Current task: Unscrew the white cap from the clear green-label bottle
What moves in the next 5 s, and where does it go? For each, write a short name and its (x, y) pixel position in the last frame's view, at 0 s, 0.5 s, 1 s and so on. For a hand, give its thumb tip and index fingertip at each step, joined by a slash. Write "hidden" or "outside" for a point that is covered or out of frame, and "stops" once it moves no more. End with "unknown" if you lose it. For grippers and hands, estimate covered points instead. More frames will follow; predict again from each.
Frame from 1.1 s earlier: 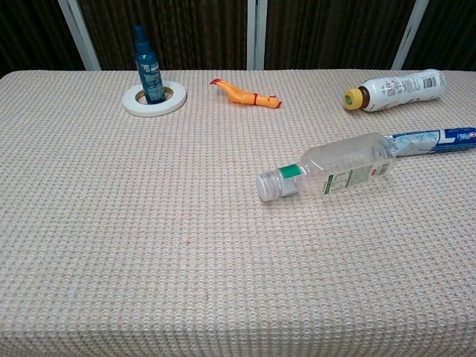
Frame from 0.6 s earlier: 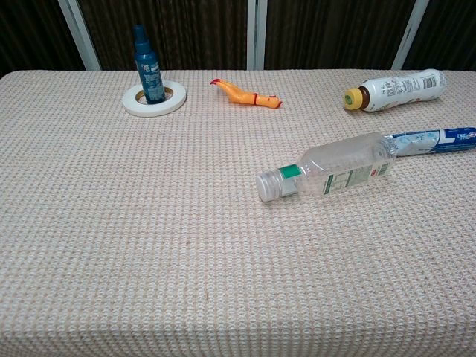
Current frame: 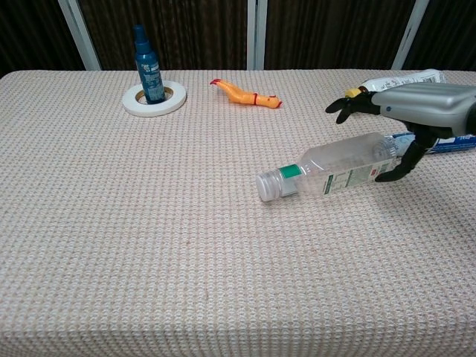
clear bottle with green label: (332, 166) (322, 157) (299, 120) (251, 94) (228, 110) (223, 112) (221, 109) (219, 109) stops
white bottle cap: (264, 187) (252, 171) (220, 93) (179, 21) (152, 44) (147, 45) (145, 42) (142, 42) (139, 44) stops
left robot hand: outside outside outside (75, 77)/(83, 0) (123, 65)/(136, 0) (133, 57)/(146, 0) (126, 59)/(140, 0) (122, 59)/(139, 0) (124, 53)/(141, 0) (122, 56)/(140, 0) (120, 59)/(141, 2)
right robot hand: (376, 179)/(337, 123) (342, 173)/(321, 137) (319, 144)/(309, 97) (271, 127)/(270, 79) (248, 144)/(244, 96) (242, 145)/(239, 97) (242, 142)/(239, 95) (240, 143)/(237, 96) stops

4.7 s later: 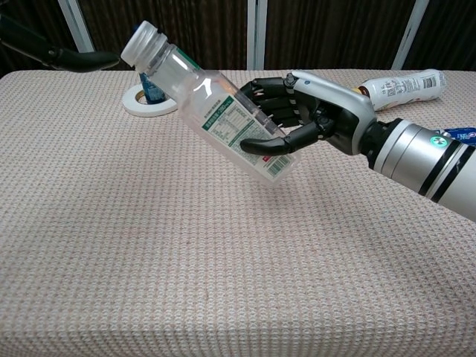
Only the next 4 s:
clear bottle with green label: (219, 110) (216, 111) (213, 115) (217, 118) (217, 117) (227, 119) (270, 126) (317, 142) (324, 156)
white bottle cap: (139, 43) (136, 46) (128, 53) (133, 60) (132, 57) (120, 54) (93, 86) (101, 156) (112, 178)
left robot hand: (120, 59)/(139, 0) (120, 60)/(142, 5) (119, 77)/(146, 27) (120, 84)/(148, 43) (120, 78)/(147, 41) (110, 73)/(133, 37) (84, 102)/(105, 71) (82, 159)/(115, 113) outside
right robot hand: (240, 144)/(237, 97) (238, 146)/(233, 97) (236, 147)/(229, 98) (240, 150)/(233, 102) (240, 149)/(232, 101) (250, 149)/(241, 101) (292, 150)/(279, 103) (336, 159)/(317, 118) (363, 149)/(339, 100)

